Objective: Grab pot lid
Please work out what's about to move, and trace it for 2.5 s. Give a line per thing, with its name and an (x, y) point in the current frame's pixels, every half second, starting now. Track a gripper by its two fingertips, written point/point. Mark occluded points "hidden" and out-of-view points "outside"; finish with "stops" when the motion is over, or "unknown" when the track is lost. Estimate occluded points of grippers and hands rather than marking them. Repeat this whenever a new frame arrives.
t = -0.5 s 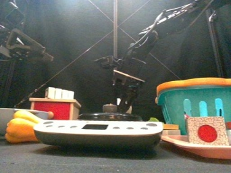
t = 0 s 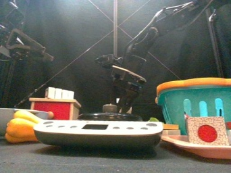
right gripper: (122, 115)/(112, 112) (117, 110)/(109, 106) (113, 105)/(105, 100) (111, 110)/(105, 108) (110, 113)/(108, 113) (110, 113)/(109, 113)

